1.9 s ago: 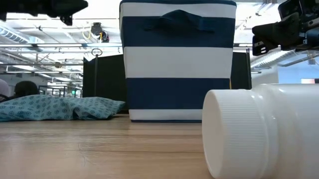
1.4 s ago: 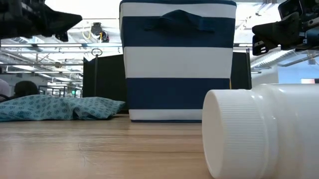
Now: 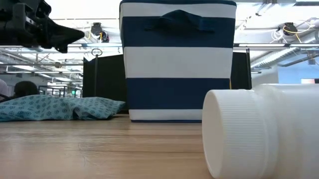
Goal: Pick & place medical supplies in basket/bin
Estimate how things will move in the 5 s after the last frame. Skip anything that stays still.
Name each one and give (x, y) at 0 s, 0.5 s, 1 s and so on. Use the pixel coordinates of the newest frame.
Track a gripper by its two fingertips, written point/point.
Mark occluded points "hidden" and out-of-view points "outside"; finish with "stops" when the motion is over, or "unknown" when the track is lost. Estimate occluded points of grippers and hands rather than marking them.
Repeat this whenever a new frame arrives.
white plastic pill bottle: (272, 133) (272, 133) (272, 133) (273, 133) (274, 112) (262, 14) hidden hidden (283, 2) hidden hidden
robot's left gripper: (84, 34)/(84, 33) (85, 40)/(84, 38) (85, 40)/(85, 39) (86, 41)/(85, 40) (86, 41)/(86, 41) (86, 42)/(86, 41) (86, 42)/(86, 41) (86, 45)/(86, 44) stops
robot's right gripper: outside outside outside/(235, 18) outside/(256, 49) outside/(282, 114) outside outside outside outside outside outside

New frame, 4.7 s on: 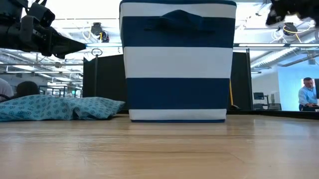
robot's left gripper: (86, 46)/(85, 46) (86, 47)/(86, 46) (86, 49)/(86, 49) (85, 56)/(85, 55) stops
robot's right gripper: outside outside (172, 27)/(172, 29) (166, 77)/(166, 77) (178, 96)/(176, 95) (163, 75)/(162, 74) (164, 105)/(162, 105) (161, 97)/(160, 97) (161, 70)/(162, 70) (179, 9)/(179, 12) outside

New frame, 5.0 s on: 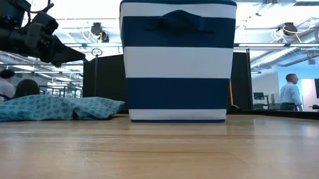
robot's left gripper: (86, 56)/(85, 56) (86, 45)/(85, 45) (81, 31)/(81, 31) (77, 29)/(77, 29) (77, 34)/(77, 34) (78, 41)/(77, 41) (77, 45)/(77, 45) stops
robot's right gripper: outside (246, 5)/(246, 5) (262, 6)/(262, 6) (253, 23)/(253, 23) (251, 35)/(251, 35) (264, 26)/(264, 26) (253, 26)/(253, 26) stops

